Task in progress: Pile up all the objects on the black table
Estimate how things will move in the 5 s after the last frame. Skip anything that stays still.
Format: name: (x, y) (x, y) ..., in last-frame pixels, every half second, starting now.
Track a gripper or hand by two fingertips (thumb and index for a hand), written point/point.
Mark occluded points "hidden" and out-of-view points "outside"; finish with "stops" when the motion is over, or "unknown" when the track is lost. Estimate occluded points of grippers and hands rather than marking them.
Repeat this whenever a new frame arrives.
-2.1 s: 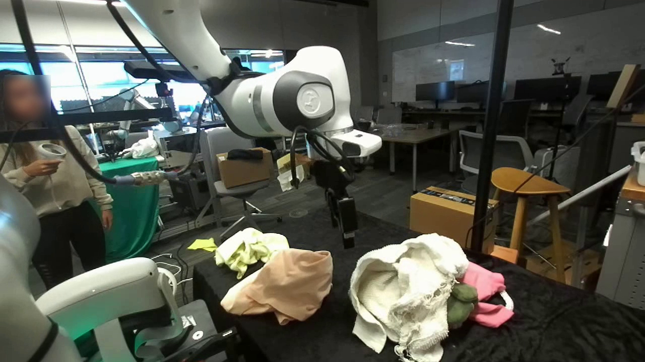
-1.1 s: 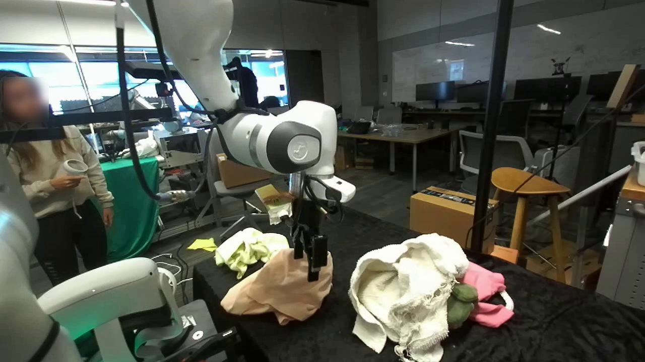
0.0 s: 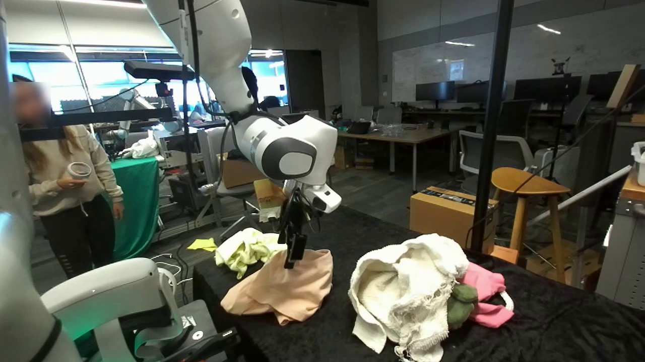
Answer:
peach cloth: (284, 287) (284, 289) (285, 290) (285, 291) (291, 290) (303, 285) (333, 266) (364, 246) (381, 242) (386, 249) (391, 257)
human hand on the left: (77, 180)/(84, 183) (77, 178)/(84, 181) (78, 178)/(84, 181) (74, 177)/(81, 179) (71, 168)/(78, 170) (70, 160)/(77, 163) (78, 164)/(86, 167) (87, 169)/(94, 172) (89, 170)/(96, 173) (85, 167)/(93, 171) (82, 165)/(90, 169)
human hand on the right: (115, 213)/(118, 219) (115, 213)/(118, 219) (115, 214)/(118, 221) (112, 216)/(115, 223) (107, 218)/(110, 225) (104, 220)/(107, 227) stops
gripper: (289, 266)/(282, 244) (293, 279)/(285, 256) (304, 285)/(294, 266) (303, 286)/(294, 271) (303, 286)/(300, 281) (320, 273)/(317, 270) (353, 230)/(350, 228) (378, 217)/(376, 214) (395, 227)/(394, 224) (408, 255)/(407, 251) (406, 259)/(404, 251)

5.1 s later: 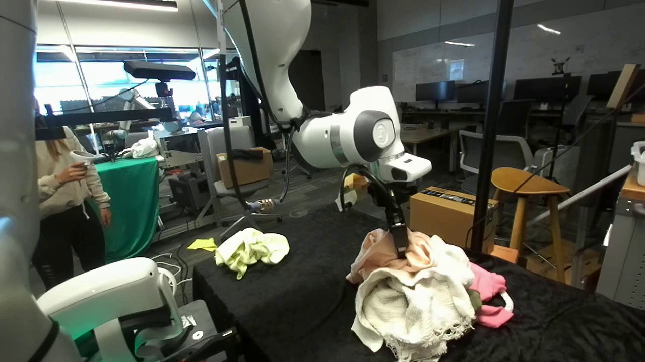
human hand on the left: (81, 164)/(89, 168) (66, 154)/(74, 158) (54, 150)/(62, 155) (53, 157)/(62, 162) (69, 154)/(78, 159) (85, 156)/(94, 160) (102, 156)/(110, 159) (106, 158)/(115, 162) (103, 163)/(113, 167) stops
gripper: (405, 258)/(401, 247) (400, 234)/(390, 220) (383, 224)/(368, 214) (344, 253)/(321, 242) (310, 266)/(283, 256) (284, 248)/(259, 241) (282, 242)/(261, 233) (265, 235)/(249, 224) (255, 237)/(243, 223) (252, 249)/(239, 234) (247, 252)/(235, 237)

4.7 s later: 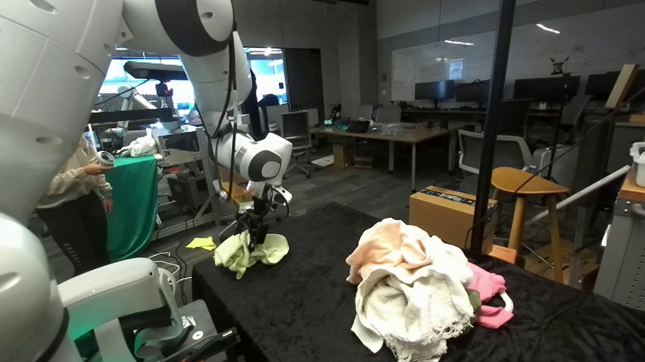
peach cloth: (391, 253) (391, 253) (391, 253) (391, 253) (391, 253) (391, 254) (391, 254) (395, 256) (404, 261) (405, 263) (400, 261)
light green cloth: (251, 251) (249, 251) (248, 251) (254, 249) (280, 238) (316, 231) (352, 232) (370, 240) (375, 251) (366, 258) (352, 261)
human hand on the left: (103, 164)/(112, 167) (102, 164)/(111, 167) (102, 160)/(111, 163) (102, 151)/(111, 154) (102, 152)/(110, 155) (92, 155)/(100, 159) (74, 157)/(81, 162) (53, 163)/(61, 170) (57, 169)/(65, 176) (57, 161)/(64, 166) (45, 142)/(54, 146)
gripper: (250, 251)/(238, 236) (246, 252)/(234, 238) (240, 250)/(236, 245) (245, 245)/(243, 244) (268, 231)/(267, 230) (307, 224)/(306, 223) (347, 224)/(346, 223) (366, 230)/(366, 228) (378, 255)/(380, 252) (367, 257)/(369, 255) (355, 255)/(361, 243)

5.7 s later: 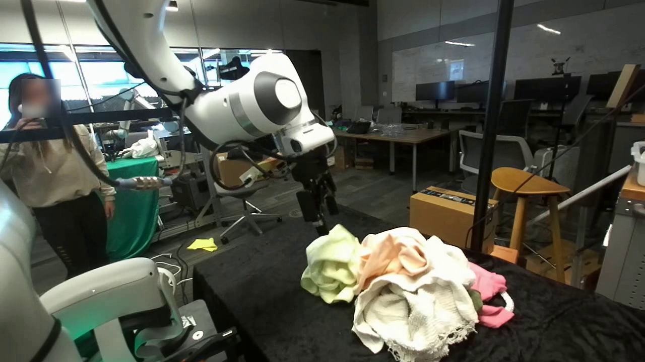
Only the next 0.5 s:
human hand on the left: (30, 117)/(40, 119) (11, 93)/(20, 94)
gripper: (327, 233)/(336, 214) (256, 199)/(260, 186)

